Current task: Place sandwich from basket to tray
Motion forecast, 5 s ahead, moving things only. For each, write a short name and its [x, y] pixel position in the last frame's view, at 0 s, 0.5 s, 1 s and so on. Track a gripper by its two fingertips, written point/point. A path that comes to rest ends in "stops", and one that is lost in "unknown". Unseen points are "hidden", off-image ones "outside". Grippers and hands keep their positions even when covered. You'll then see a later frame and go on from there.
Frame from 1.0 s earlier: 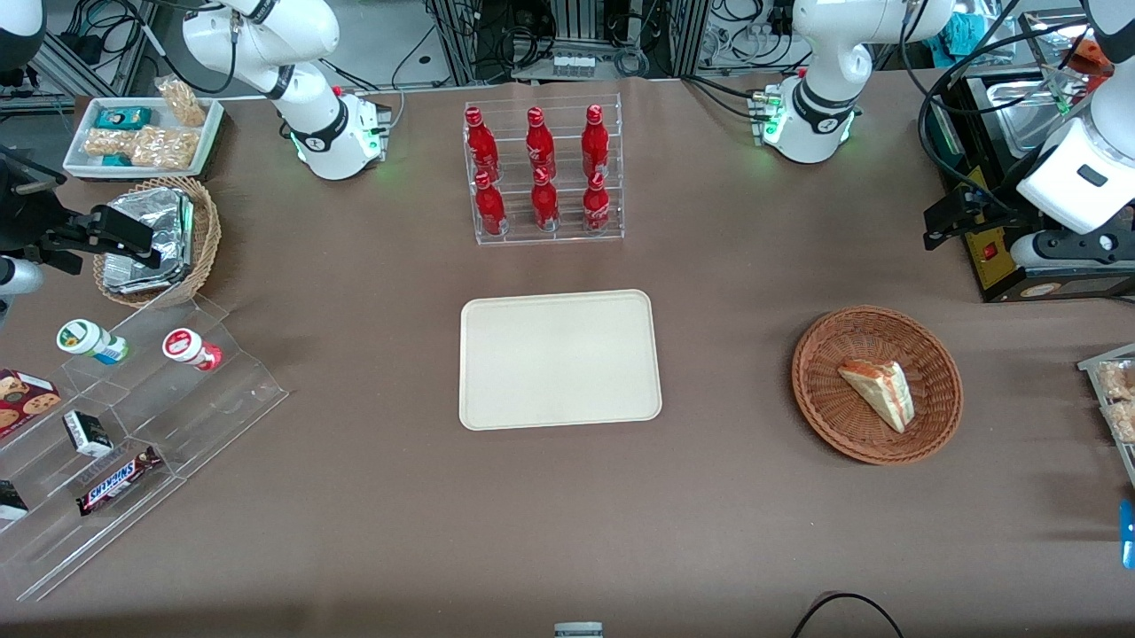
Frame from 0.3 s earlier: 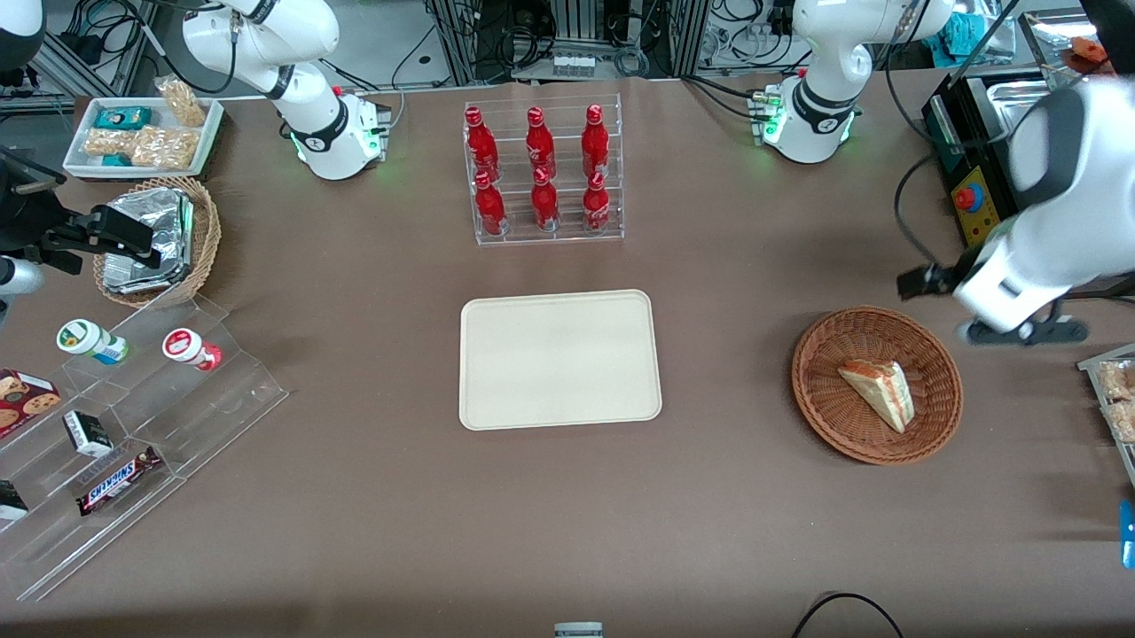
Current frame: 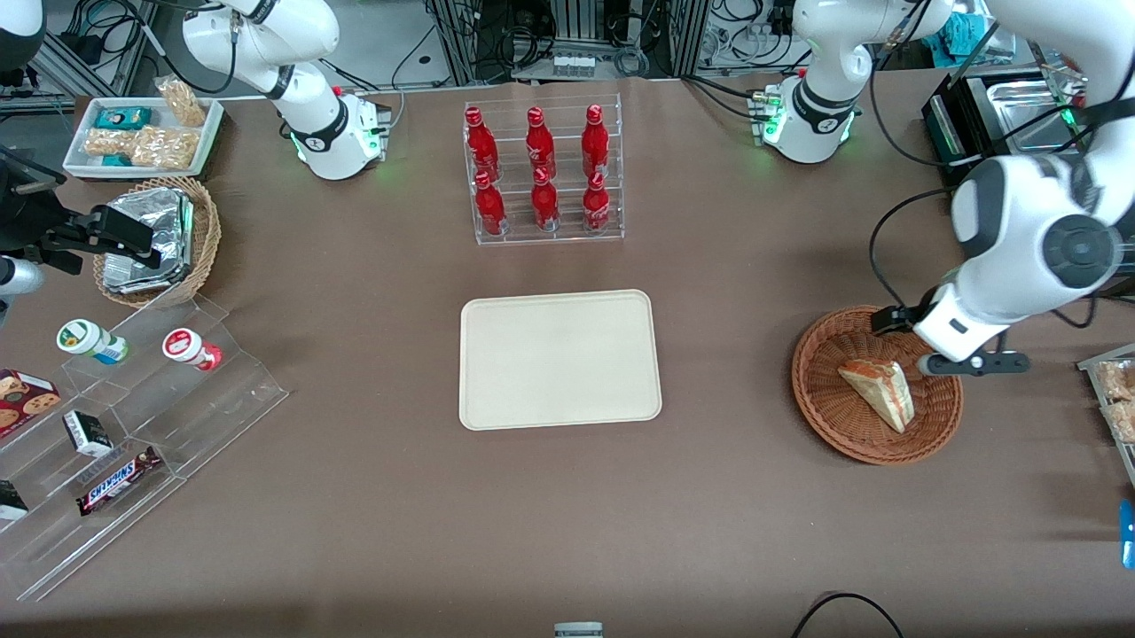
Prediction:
wedge sandwich: [880, 392] [880, 392] [880, 392] [880, 392] [864, 384] [774, 374] [690, 367] [631, 361] [572, 355] [553, 353] [553, 353]
gripper: [880, 331]/[937, 329] [879, 352]/[922, 330] [885, 388]/[913, 351] [870, 401]/[893, 368] [877, 379]/[885, 369] [781, 351]/[789, 349] [635, 342]/[643, 340] [554, 333]/[561, 332] [545, 337]/[565, 334] [557, 328]/[607, 318] [657, 345]/[710, 331]

